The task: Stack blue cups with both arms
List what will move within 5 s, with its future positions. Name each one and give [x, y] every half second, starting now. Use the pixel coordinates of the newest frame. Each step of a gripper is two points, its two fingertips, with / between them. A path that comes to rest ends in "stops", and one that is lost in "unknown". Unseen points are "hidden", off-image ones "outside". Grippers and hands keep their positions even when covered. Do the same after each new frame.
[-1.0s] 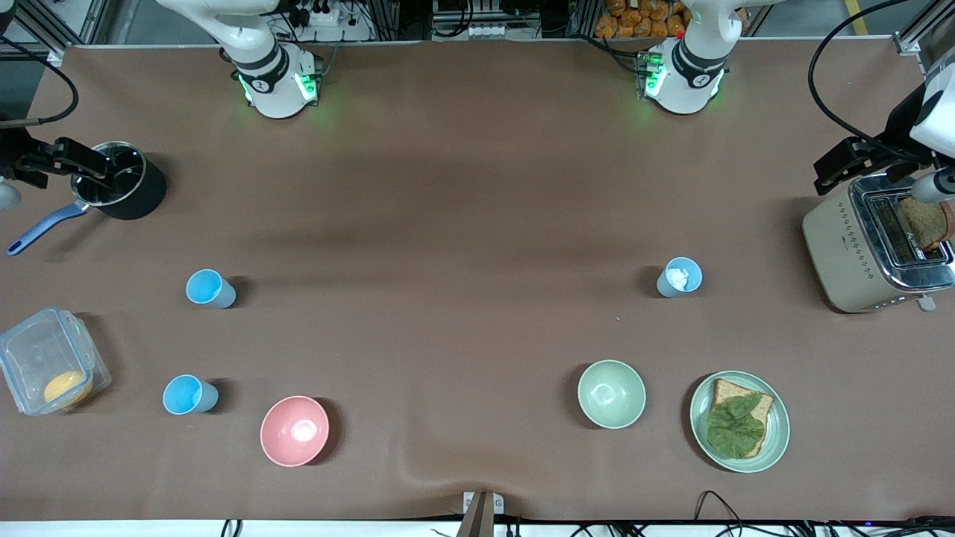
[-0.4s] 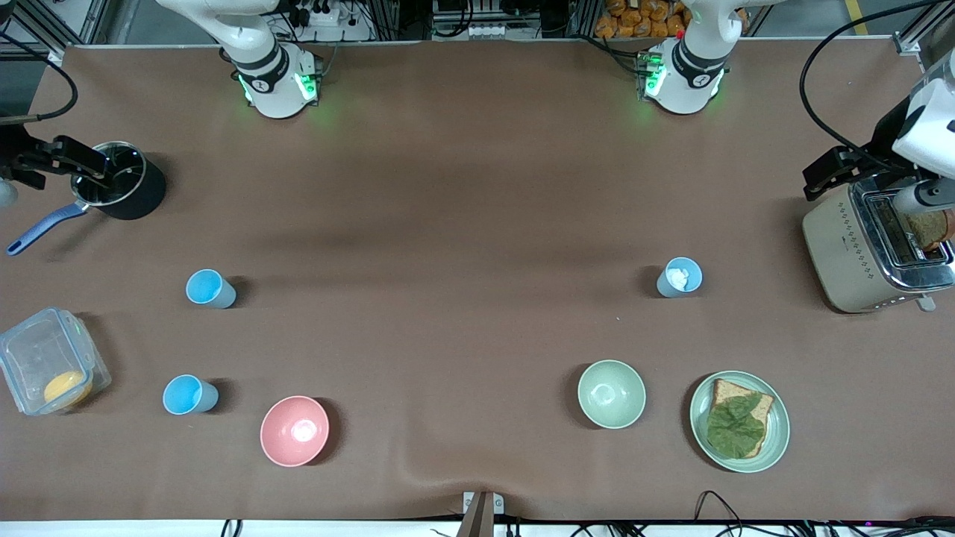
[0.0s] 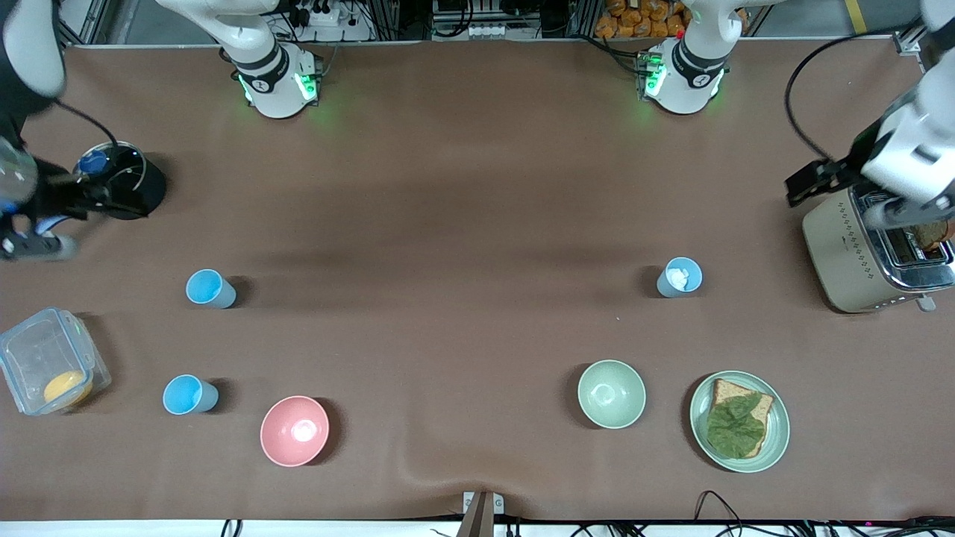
bright blue cup: [210, 289] [210, 289] [210, 289] [210, 289] [211, 289] [217, 283] [223, 274] [257, 266] [324, 260] [397, 253] [451, 243]
pale blue cup: [679, 277] [679, 277] [679, 277] [679, 277] [661, 280] [595, 274] [509, 265] [462, 259] stops
robot's left gripper: [790, 205]/[851, 195] [716, 259]/[761, 252] [689, 262]/[727, 257] [684, 271]/[703, 269] [681, 276]/[683, 276] [573, 267]/[575, 266] [490, 256]/[491, 255] [470, 248]/[473, 247] [472, 247]/[501, 233] [584, 262]/[623, 232] [709, 251]/[759, 229]
robot's right gripper: [90, 216]/[145, 213] [116, 264]/[160, 267] [146, 285]/[187, 287] [157, 290]/[197, 292] [176, 283]/[210, 285] [197, 280]/[202, 281] [195, 276]/[197, 276] [240, 260]/[242, 260] [314, 252]/[316, 253] [398, 244]/[400, 245] [446, 235]/[449, 235]

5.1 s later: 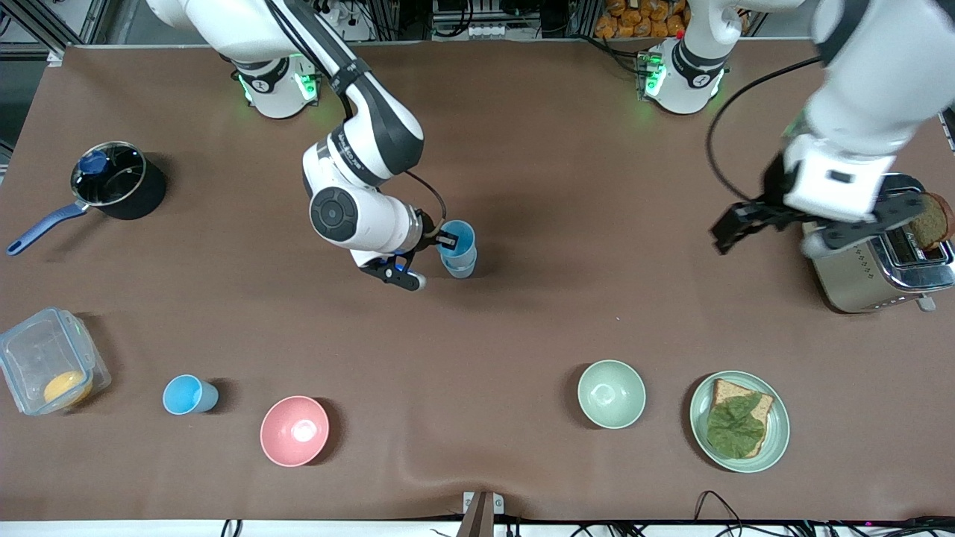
robot's left gripper: [720, 249]/[771, 228] [789, 237]/[846, 222] [796, 220]/[854, 204] [801, 213]/[859, 196] [797, 213]/[855, 196] [793, 212]/[851, 197] [791, 212]/[849, 197] [792, 212]/[850, 197] [793, 212]/[852, 197] [794, 211]/[853, 198] [795, 201]/[856, 188]
robot's right gripper: [445, 236]/[447, 237] [443, 234]/[445, 235] [444, 234]/[446, 235] [426, 240]/[446, 248] [317, 251]/[359, 258] [224, 248]/[268, 251] [110, 228]/[158, 226] [78, 214]/[135, 212] [65, 208]/[125, 205] [56, 203]/[117, 198] [55, 202]/[116, 197]

